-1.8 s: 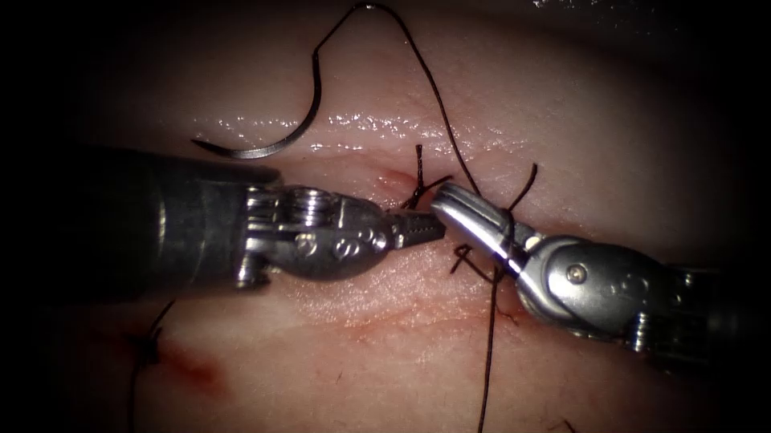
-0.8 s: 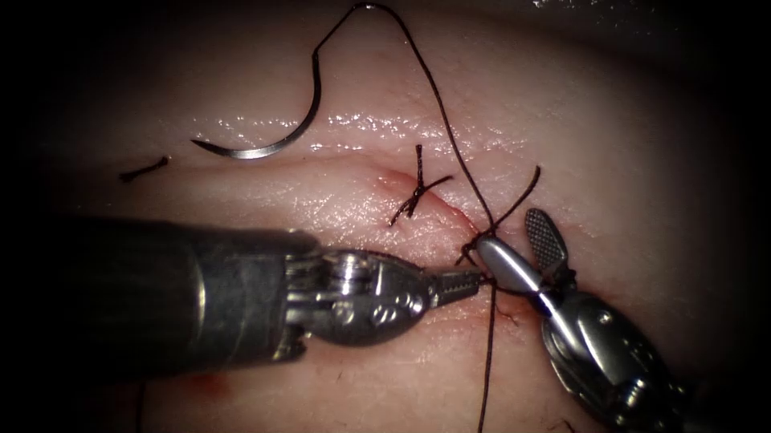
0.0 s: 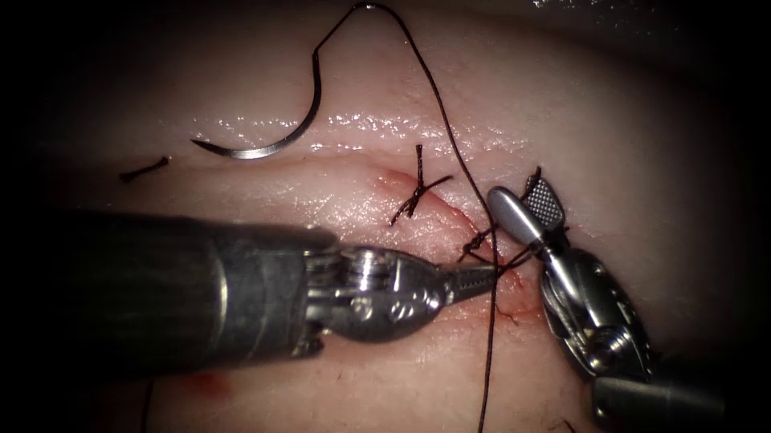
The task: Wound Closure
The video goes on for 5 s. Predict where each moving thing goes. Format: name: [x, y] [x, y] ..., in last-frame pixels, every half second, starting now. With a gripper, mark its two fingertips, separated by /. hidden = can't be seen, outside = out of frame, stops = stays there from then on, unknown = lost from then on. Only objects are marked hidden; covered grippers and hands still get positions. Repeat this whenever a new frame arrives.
black suture strand: [366, 295] [359, 271] [318, 198] [335, 144] [382, 164] [410, 168] [423, 168] [414, 168] [360, 149] [247, 102] [258, 108]
short black suture tail: [531, 189] [516, 195] [506, 204] [479, 219] [464, 243] [462, 249] [461, 256] [459, 268] [465, 276] [475, 286] [476, 292]
left gripper: [495, 275]/[495, 283] [481, 250]/[481, 257] [447, 124]/[446, 132] [457, 22]/[455, 30] outside outside outside outside outside outside [440, 18]/[440, 31]
right gripper: [493, 190]/[535, 178] [493, 189]/[507, 185] [483, 200]/[495, 195] [458, 216]/[471, 210] [445, 249]/[458, 243] [443, 256]/[456, 250] [444, 260]/[457, 255] [444, 273]/[456, 266] [442, 289]/[469, 270] [432, 318]/[498, 267] [516, 256]/[575, 197]

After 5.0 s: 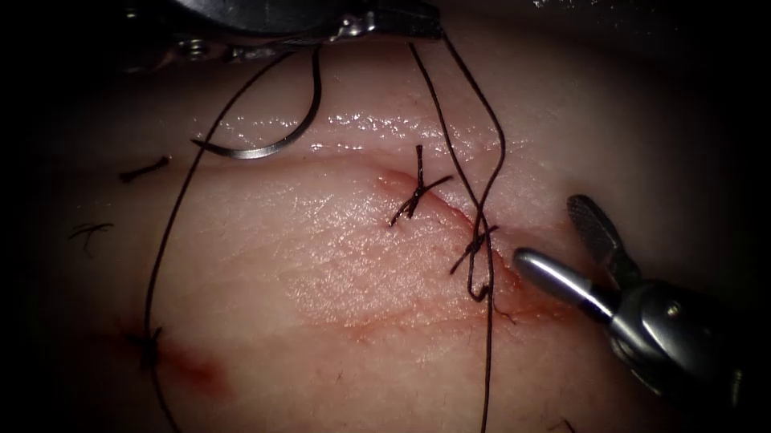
black suture strand: [258, 108] [247, 114] [239, 126] [229, 140] [228, 146] [200, 158] [148, 201] [120, 232] [109, 243] [145, 251] [207, 250]
left gripper: [440, 18]/[440, 31] [448, 26]/[448, 43] [455, 45]/[455, 63] [466, 61]/[466, 82] [474, 68]/[475, 89] [415, 85]/[416, 106] [201, 150]/[202, 167] [72, 195]/[74, 208] [48, 205]/[49, 216] [61, 203]/[62, 213] [152, 198]/[163, 229]
right gripper: [516, 256]/[575, 197] [428, 220]/[484, 170] [410, 221]/[463, 166] [408, 203]/[459, 148] [404, 196]/[428, 169] [426, 208]/[458, 168] [498, 238]/[545, 177] [539, 254]/[585, 191] [537, 258]/[583, 195] [536, 261]/[583, 199] [532, 269]/[577, 204]

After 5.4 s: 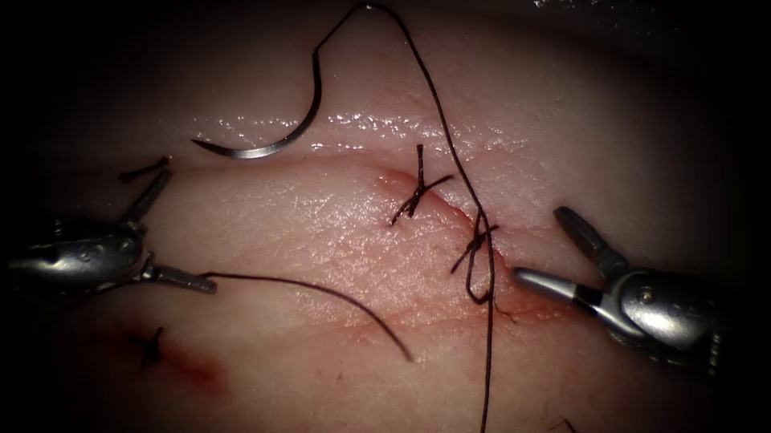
black suture strand: [217, 277] [200, 294] [181, 296] [162, 289] [147, 283] [149, 285] stops
small black thread scrap: [145, 170] [145, 175] [140, 175] [131, 171] [124, 168] stops
left gripper: [167, 172]/[216, 287] [163, 176]/[198, 293] [142, 177]/[166, 302] [108, 176]/[123, 315] [113, 182]/[120, 326] [268, 213]/[275, 330] [422, 244]/[430, 335] [486, 260]/[494, 338] [488, 266]/[496, 340] [489, 272]/[495, 336] [482, 285]/[485, 306]
right gripper: [514, 275]/[559, 209] [511, 278]/[556, 214] [509, 282]/[554, 217] [507, 287]/[552, 221] [508, 293]/[552, 225] [519, 305]/[559, 233] [529, 317]/[567, 241] [528, 322]/[564, 245] [520, 322]/[555, 246] stops

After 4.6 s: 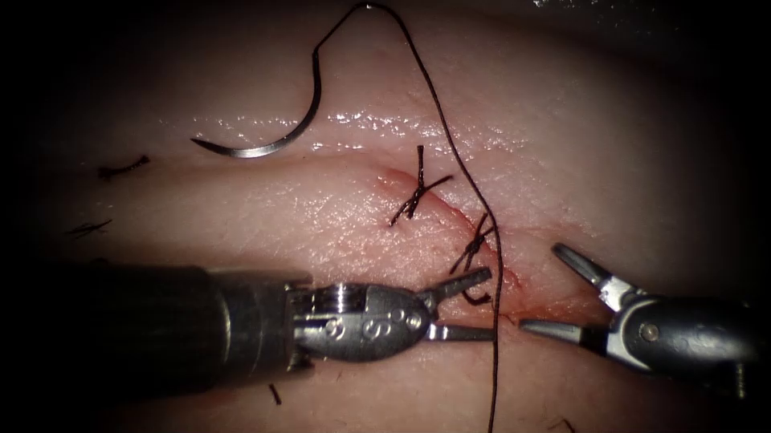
short black suture tail: [472, 297] [465, 292] [449, 277] [458, 280] [453, 287] [454, 294] [445, 296] [428, 294] [331, 249] [275, 238] [239, 226]
left gripper: [489, 273]/[495, 336] [481, 287]/[482, 298] [460, 269]/[461, 283] [472, 274]/[472, 287] [467, 281]/[467, 295] [468, 293]/[468, 306] [460, 298]/[460, 312] [443, 298]/[443, 313] [344, 248]/[344, 262] [289, 239]/[291, 264] [248, 226]/[253, 290]
right gripper: [520, 324]/[555, 247] [519, 324]/[554, 247] [471, 310]/[489, 233] [428, 303]/[445, 226] [407, 291]/[421, 219] [393, 282]/[407, 213] [390, 280]/[406, 211] [392, 282]/[409, 215] [479, 267]/[505, 190] [521, 260]/[551, 179] [516, 265]/[547, 183]

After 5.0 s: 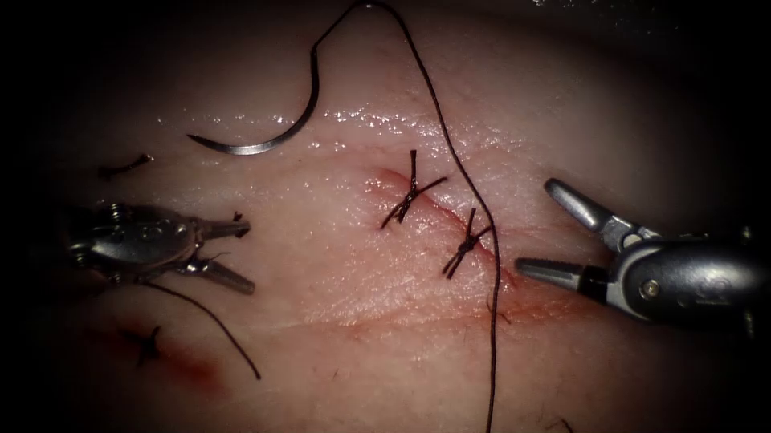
curved suture needle: [267, 133] [269, 135] [260, 108] stops
black suture strand: [140, 286] [135, 285] [135, 286] [134, 304] [114, 391] [155, 338] [181, 338] [157, 391] [119, 360] [117, 346] [117, 346]
short black suture tail: [239, 226] [198, 198] [187, 118] [189, 201] [172, 271] [244, 182] [294, 180] [272, 246] stops
left gripper: [248, 226]/[253, 290] [213, 195]/[219, 251] [196, 112]/[229, 190] [198, 189]/[222, 279] [171, 255]/[205, 378] [245, 160]/[292, 290] [296, 164]/[333, 277] [259, 224]/[288, 352] [251, 174]/[285, 310] [284, 112]/[307, 250] [273, 126]/[284, 250]
right gripper: [516, 265]/[547, 183] [508, 268]/[540, 188] [487, 275]/[516, 194] [483, 277]/[513, 196] [481, 279]/[511, 197] [479, 280]/[509, 198] [473, 282]/[503, 201] [466, 285]/[495, 204] [471, 283]/[498, 196] [497, 273]/[516, 177] [548, 260]/[561, 162]

